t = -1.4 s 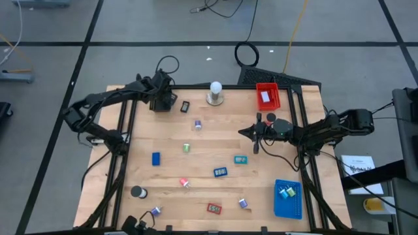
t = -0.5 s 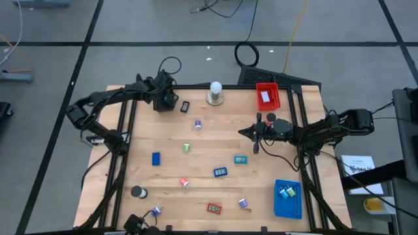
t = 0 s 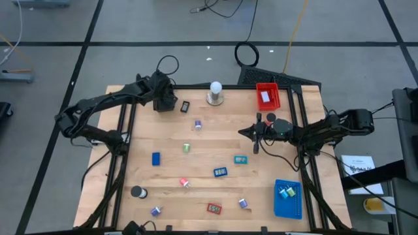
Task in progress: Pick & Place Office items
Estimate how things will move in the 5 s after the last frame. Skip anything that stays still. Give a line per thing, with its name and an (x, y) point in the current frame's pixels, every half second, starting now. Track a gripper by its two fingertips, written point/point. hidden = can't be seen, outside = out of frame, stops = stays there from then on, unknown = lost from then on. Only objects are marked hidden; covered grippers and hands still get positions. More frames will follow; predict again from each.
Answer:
robot's left gripper: (163, 86)/(171, 93) (163, 107)/(164, 109) (158, 105)/(158, 105) (153, 103)/(153, 103) (153, 101)/(153, 101) (166, 105)/(167, 105) (181, 127)/(181, 127) (187, 134)/(187, 135) stops
robot's right gripper: (238, 132)/(238, 132) (238, 133)/(238, 133) (238, 134)/(238, 134) (238, 134)/(238, 134) (238, 134)/(238, 133) (238, 134)/(238, 134) (233, 134)/(233, 134) (235, 148)/(235, 145) (232, 151)/(233, 145) (234, 152)/(235, 150) (242, 157)/(243, 155)

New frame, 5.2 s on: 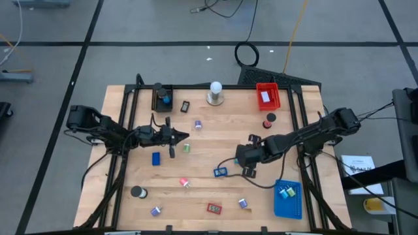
teal rectangular eraser: (240, 159) (240, 158) (240, 157) (240, 156) hidden hidden hidden (269, 89) (268, 92) (267, 95) (266, 97)
robot's right gripper: (243, 161)/(244, 156) (241, 163)/(243, 153) (241, 166)/(242, 157) (244, 157)/(247, 152) (250, 156)/(257, 150) (252, 156)/(256, 152) (258, 122)/(263, 119) (265, 93)/(271, 91) stops

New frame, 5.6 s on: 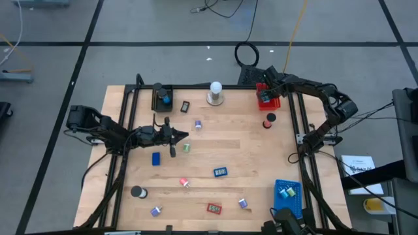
small purple sharpener: (198, 125) (198, 125) (198, 125) (198, 125) (198, 125) (198, 125) (197, 125) (198, 127) (205, 135) (210, 141) (215, 147)
robot's left gripper: (189, 133)/(189, 135) (189, 133)/(189, 135) (189, 133)/(189, 135) (193, 135)/(193, 136) (198, 124)/(202, 129) (195, 118)/(206, 126) (194, 121)/(201, 126) (194, 122)/(198, 125) (207, 131)/(210, 137) (216, 142)/(218, 147) (217, 144)/(219, 150)
robot's right gripper: (271, 94)/(271, 94) (265, 92)/(265, 92) (248, 100)/(248, 100) (245, 117)/(245, 117) (244, 129)/(244, 128) (243, 130)/(243, 130) (243, 130)/(243, 130) (243, 131)/(244, 131) (240, 134)/(240, 134) (228, 143)/(229, 140) (219, 151)/(220, 143)

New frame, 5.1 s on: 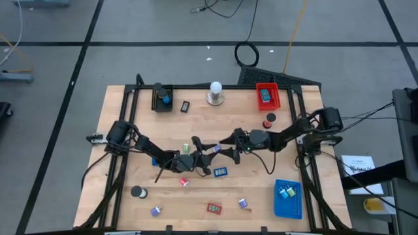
small purple sharpener: (216, 148) (217, 148) (218, 148) hidden hidden hidden hidden hidden hidden hidden (276, 201)
robot's left gripper: (217, 144)/(219, 150) (217, 144)/(219, 150) (214, 142)/(217, 152) (205, 136)/(208, 145) (203, 135)/(205, 139) stops
robot's right gripper: (218, 151)/(219, 143) (214, 152)/(215, 147) (215, 151)/(215, 147) (227, 142)/(228, 137) (255, 144)/(259, 140) (280, 182)/(284, 178) (290, 204)/(294, 199) (286, 206)/(290, 202) (281, 209)/(285, 203) (282, 207)/(282, 205) (268, 193)/(268, 193)

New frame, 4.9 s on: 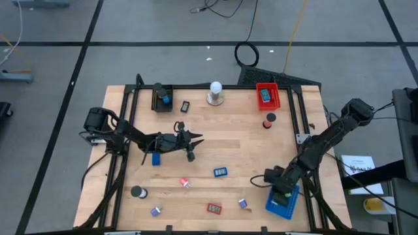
robot's left gripper: (203, 135)/(204, 139) (203, 135)/(204, 140) (203, 135)/(204, 140) (203, 135)/(204, 140) (202, 137)/(203, 140) (195, 142)/(195, 143) (193, 132)/(194, 133) (198, 137)/(202, 146) (210, 156)/(212, 169) (204, 155)/(204, 158) (200, 152)/(200, 154)
robot's right gripper: (270, 196)/(270, 196) (264, 192)/(264, 192) (267, 197)/(267, 197) (242, 168)/(242, 168) (237, 148)/(237, 148) (237, 146)/(237, 146) (237, 146)/(237, 146) (237, 146)/(237, 146) (237, 146)/(237, 146) (238, 144)/(238, 144) (231, 148)/(231, 148)

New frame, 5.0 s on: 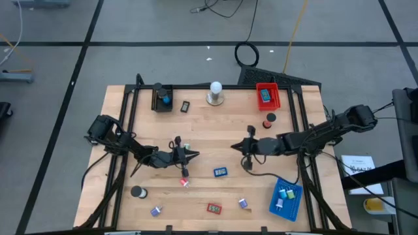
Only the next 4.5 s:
blue labelled eraser: (220, 172) (220, 172) (220, 172) (236, 162) (255, 149) (258, 146) (257, 146) (256, 145) (263, 120) (274, 87)
robot's right gripper: (231, 148)/(231, 148) (225, 173)/(226, 163) (224, 177)/(223, 168) (234, 158)/(237, 152) (259, 150)/(264, 148) (255, 150)/(263, 144) (255, 149)/(262, 142) (256, 148)/(261, 144) (252, 123)/(257, 119) (267, 94)/(272, 93)

